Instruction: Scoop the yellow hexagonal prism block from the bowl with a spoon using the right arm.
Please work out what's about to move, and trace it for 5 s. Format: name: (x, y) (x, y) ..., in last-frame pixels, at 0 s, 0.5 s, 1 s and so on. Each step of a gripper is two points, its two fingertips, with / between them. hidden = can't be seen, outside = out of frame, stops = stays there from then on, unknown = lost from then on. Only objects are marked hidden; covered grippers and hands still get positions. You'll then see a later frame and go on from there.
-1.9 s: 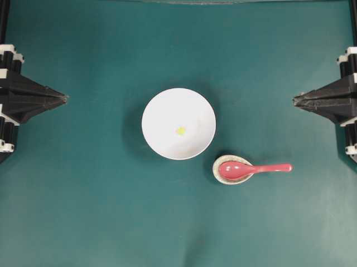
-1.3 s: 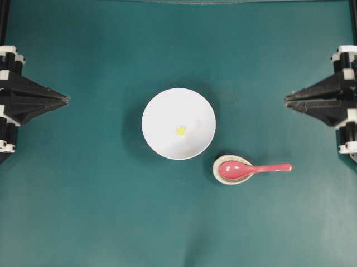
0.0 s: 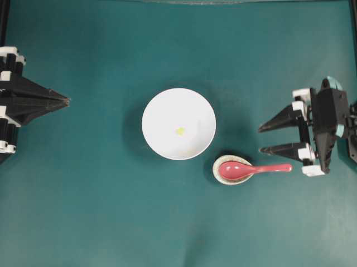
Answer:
robot's right gripper: (266, 157)/(262, 123) (264, 180)/(257, 148) (268, 181)/(262, 150) (269, 183)/(264, 152) (265, 182)/(261, 151) (264, 175)/(262, 156) (264, 176)/(262, 159) (264, 185)/(260, 155) (264, 185)/(260, 155) stops

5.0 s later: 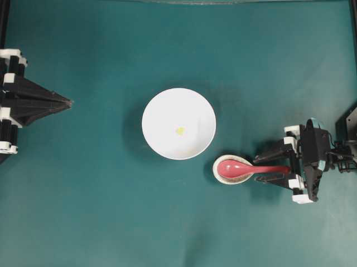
robot's right gripper: (261, 185)/(258, 154) (262, 184)/(259, 154) (264, 183)/(261, 153) (263, 183)/(260, 153) (263, 181)/(260, 154) (260, 178)/(258, 160) (263, 179)/(262, 162) (265, 182)/(262, 160) (265, 185)/(262, 157) stops

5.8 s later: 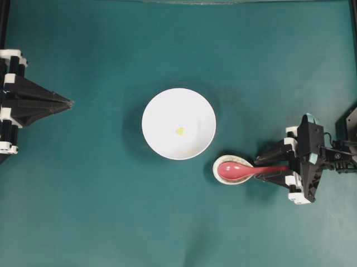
robot's right gripper: (260, 182)/(260, 155) (259, 182)/(259, 155) (260, 177)/(259, 160) (264, 177)/(264, 162) (266, 177)/(265, 163) (266, 184)/(265, 157) (263, 181)/(262, 153) (259, 177)/(257, 148) (263, 183)/(260, 155) (263, 183)/(261, 154) (263, 178)/(261, 159)

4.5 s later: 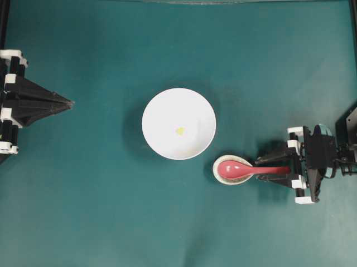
red soup spoon: (250, 170) (250, 170) (251, 171) (249, 150) (234, 126) (217, 122) (207, 122) (207, 122) (203, 125) (196, 125) (180, 120)
yellow hexagonal block: (180, 131) (180, 131) (180, 131) (180, 131) (181, 131) (181, 131) (181, 131) (181, 131) (180, 131) (173, 128) (157, 121)
robot's right gripper: (263, 183)/(261, 154) (263, 178)/(261, 159) (265, 180)/(262, 160) (263, 161)/(261, 140) (244, 135)/(245, 115) (229, 128)/(230, 109) (215, 127)/(216, 109) (216, 126)/(218, 108) (212, 128)/(213, 110) (203, 129)/(205, 111) (187, 124)/(189, 106)

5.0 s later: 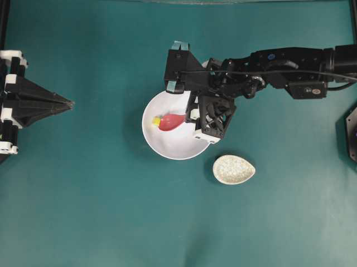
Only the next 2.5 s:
red soup spoon: (178, 120) (174, 117) (169, 115) (172, 106) (194, 100) (194, 100)
yellow hexagonal block: (156, 121) (153, 118) (147, 118) (145, 107) (172, 100) (172, 100)
robot's right gripper: (186, 124)/(188, 105) (182, 121)/(184, 103) (177, 122)/(179, 103) (185, 116)/(187, 93) (209, 110)/(211, 87) (209, 110)/(211, 87)

